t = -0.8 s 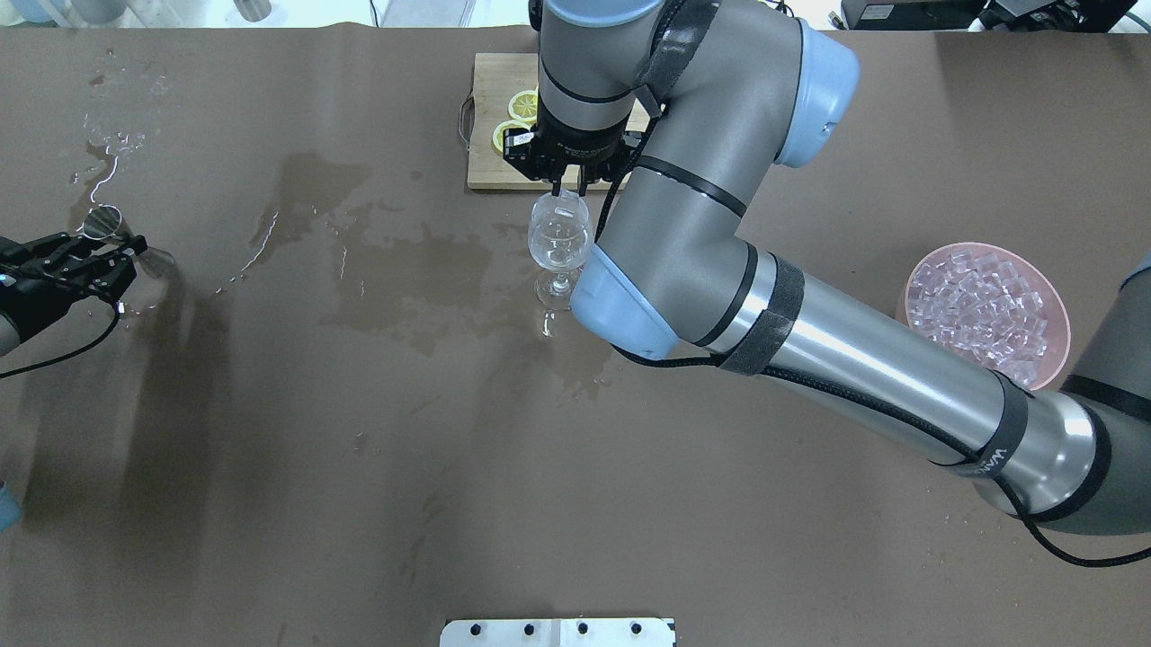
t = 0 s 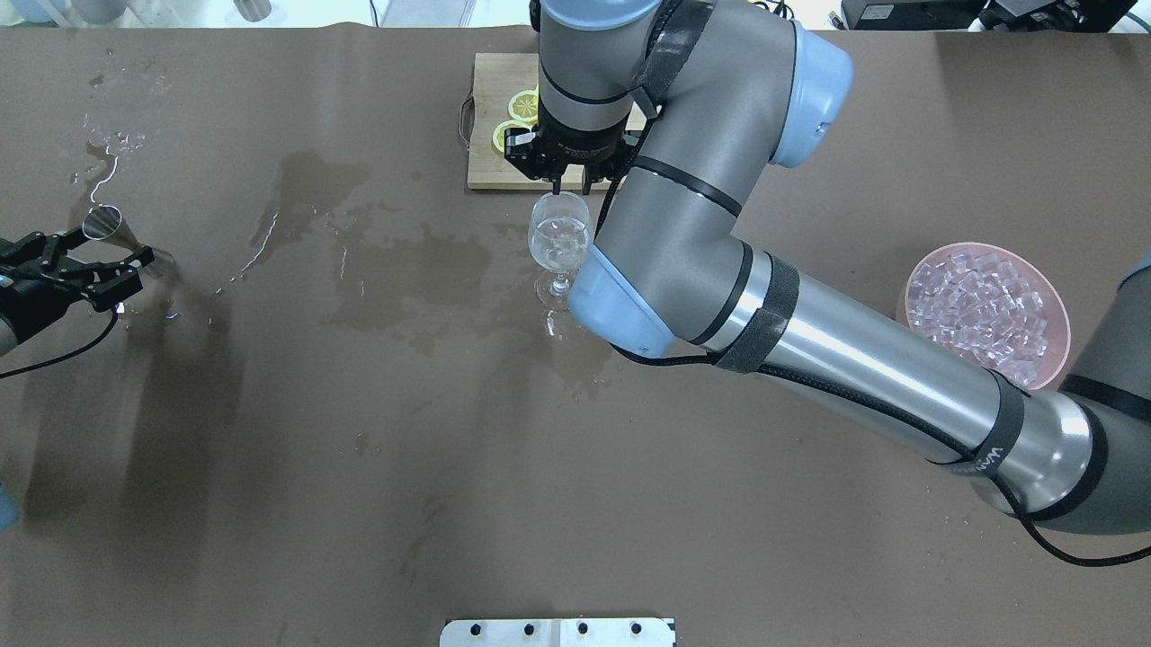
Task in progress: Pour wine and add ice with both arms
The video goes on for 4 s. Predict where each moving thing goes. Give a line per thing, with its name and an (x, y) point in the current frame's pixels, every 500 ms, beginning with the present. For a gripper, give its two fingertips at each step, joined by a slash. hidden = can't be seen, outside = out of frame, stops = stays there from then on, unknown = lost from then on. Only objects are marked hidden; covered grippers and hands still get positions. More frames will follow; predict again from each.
robot's left gripper: (97, 229)/(153, 252) (74, 249)/(128, 274) (53, 265)/(107, 291) (7, 212)/(67, 229) outside/(2, 92) outside outside outside outside
robot's right gripper: (564, 180)/(589, 181) (541, 171)/(594, 172) (587, 156)/(651, 157) (783, 185)/(864, 183) (1003, 193)/(1093, 178) outside outside outside outside

